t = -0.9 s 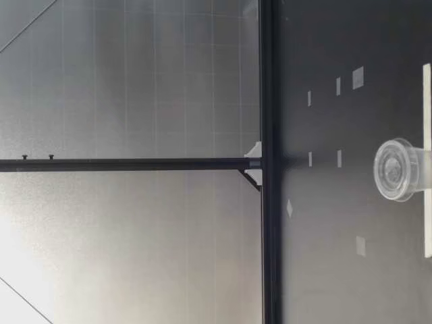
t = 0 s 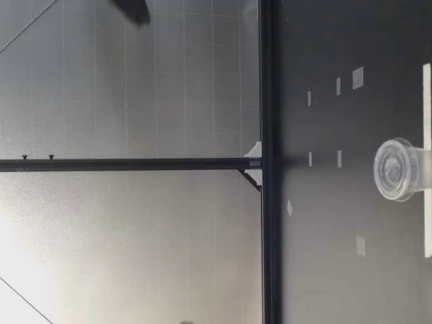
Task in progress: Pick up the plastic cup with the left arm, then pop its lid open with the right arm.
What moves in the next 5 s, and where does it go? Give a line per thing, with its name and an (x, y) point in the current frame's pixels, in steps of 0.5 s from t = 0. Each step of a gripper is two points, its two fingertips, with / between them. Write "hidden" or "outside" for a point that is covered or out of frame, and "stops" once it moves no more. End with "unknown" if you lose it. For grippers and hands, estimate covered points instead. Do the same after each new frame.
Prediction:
clear plastic cup: (406, 170) (406, 170) (406, 170) (406, 170) (406, 168) (404, 167) (414, 163) (380, 165) (346, 168) (299, 170) (244, 170)
clear plastic lid: (392, 169) (392, 169) (392, 169) (392, 169) (393, 168) (392, 163) (408, 145) (373, 148) (337, 152) (287, 156) (227, 161)
left gripper: outside outside (344, 224)/(376, 231) (374, 202)/(411, 207) (389, 188)/(429, 185) (391, 184)/(431, 179) (406, 173)/(431, 182) (379, 173)/(403, 179) (352, 173)/(375, 175) (310, 171)/(328, 169) (258, 167)/(270, 163)
right gripper: (139, 25)/(146, 22) (231, 86)/(232, 83) (316, 136)/(312, 134) (358, 148)/(353, 146) (378, 150)/(374, 148) (400, 144)/(395, 143) (415, 134)/(410, 135) (387, 121)/(382, 122) (359, 108)/(354, 108) (294, 114)/(307, 113) (205, 132)/(247, 132)

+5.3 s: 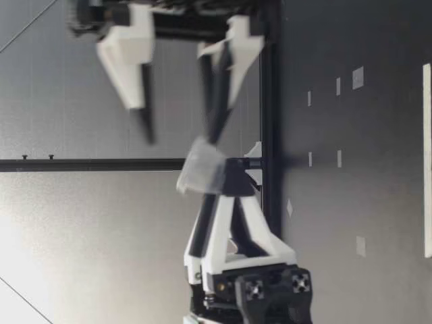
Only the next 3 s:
clear plastic cup: (211, 171) (214, 176) (217, 178) (223, 169) stops
clear plastic lid: (190, 164) (302, 176) (391, 186) hidden hidden hidden hidden
left gripper: (226, 164)/(236, 159) (229, 164)/(239, 159) (232, 163)/(243, 158) (238, 156)/(250, 151) stops
right gripper: (151, 143)/(212, 142) (130, 116)/(167, 123) (117, 96)/(134, 108) (141, 101)/(151, 112) (150, 103)/(158, 113) (158, 105)/(166, 114) (167, 107)/(173, 115)

